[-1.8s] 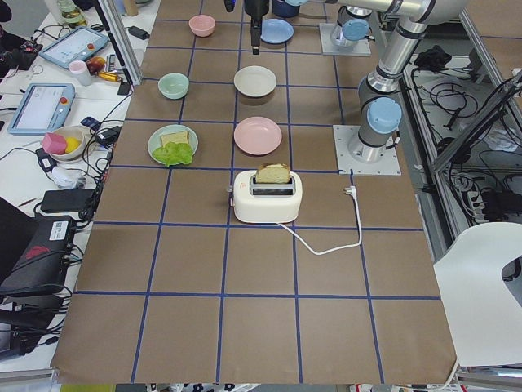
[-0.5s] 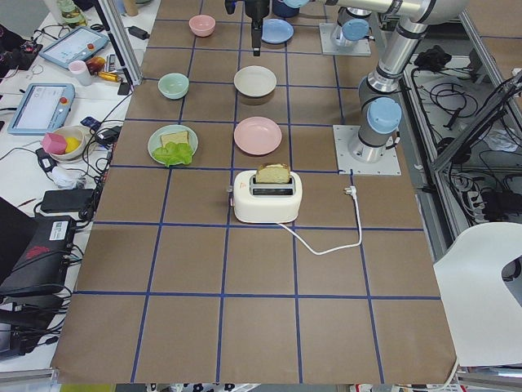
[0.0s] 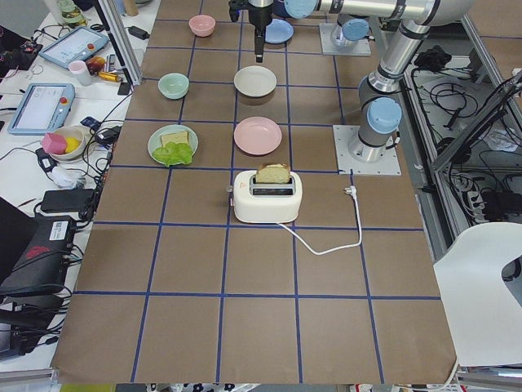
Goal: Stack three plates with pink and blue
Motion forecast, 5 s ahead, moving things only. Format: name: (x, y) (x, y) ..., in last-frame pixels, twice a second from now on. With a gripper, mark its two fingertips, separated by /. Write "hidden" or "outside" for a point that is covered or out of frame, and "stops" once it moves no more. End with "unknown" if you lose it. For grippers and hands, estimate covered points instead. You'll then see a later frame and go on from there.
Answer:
robot's left gripper: (259, 63)/(261, 47) (261, 73)/(262, 60) (262, 95)/(262, 85) (265, 104)/(265, 97) (266, 109)/(266, 102) (263, 115)/(264, 108) (262, 119)/(263, 112) (261, 121)/(261, 115) (259, 122)/(260, 118) (257, 122)/(257, 121) (255, 117)/(255, 117)
robot's right gripper: outside outside outside (260, 1)/outside (270, 14)/(271, 4) (274, 20)/(275, 10) (276, 22)/(277, 14) (276, 23)/(277, 16) (276, 23)/(277, 19) (277, 22)/(277, 22) (275, 18)/(275, 18)

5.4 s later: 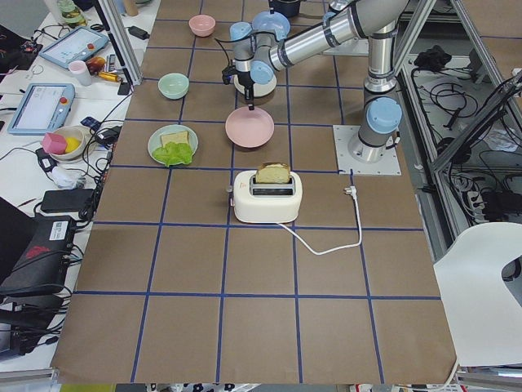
pink plate: (250, 127) (247, 108) (248, 92) (250, 80) (253, 75) stops
robot's left gripper: (252, 109)/(252, 109) (249, 94)/(249, 93) (247, 77)/(247, 76) (248, 66)/(248, 66) (252, 63)/(252, 63) (255, 64)/(255, 64) (255, 64)/(255, 64) (255, 65)/(254, 65) (253, 65)/(253, 64) (254, 65)/(254, 65) (254, 64)/(253, 59)
robot's right gripper: (273, 13)/(273, 13) (271, 9)/(271, 9) (271, 8)/(271, 8) stops

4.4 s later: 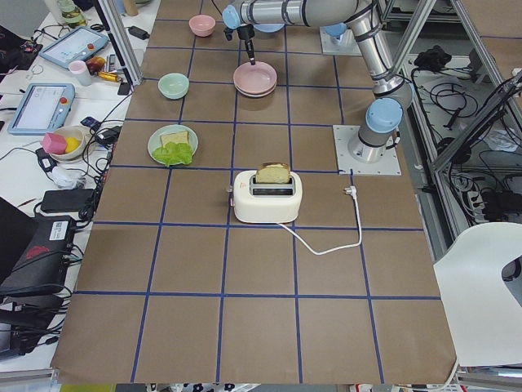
blue plate: (266, 18) (266, 18) (266, 19) (266, 20) (262, 27) (259, 34) (254, 47) (251, 60) (253, 64) (254, 69) (255, 76)
robot's left gripper: (254, 65)/(254, 65) (254, 65)/(253, 61) (251, 58)/(249, 51) (240, 48)/(238, 39) (232, 39)/(232, 27) (230, 37)/(233, 25) (229, 38)/(233, 25) (228, 42)/(231, 28) (228, 44)/(232, 28) (236, 49)/(241, 33) (246, 55)/(251, 40)
robot's right gripper: (270, 4)/(270, 4) (270, 4)/(270, 4) (270, 4)/(270, 4) (270, 5)/(270, 4) (271, 9)/(271, 9) (267, 21)/(267, 21) (258, 33)/(258, 32) (259, 46)/(259, 45) (260, 50)/(260, 50) (261, 55)/(261, 55) (259, 58)/(260, 56)

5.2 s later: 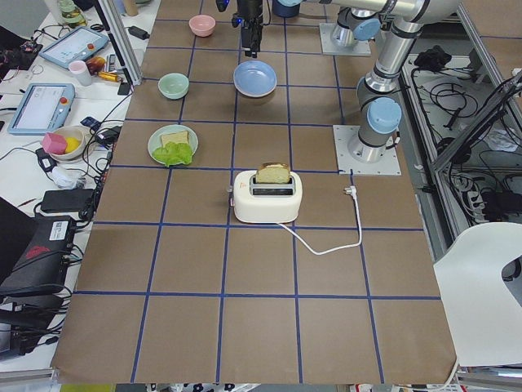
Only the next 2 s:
robot's right gripper: (255, 57)/(258, 52) (243, 36)/(246, 28) (247, 1)/outside outside outside

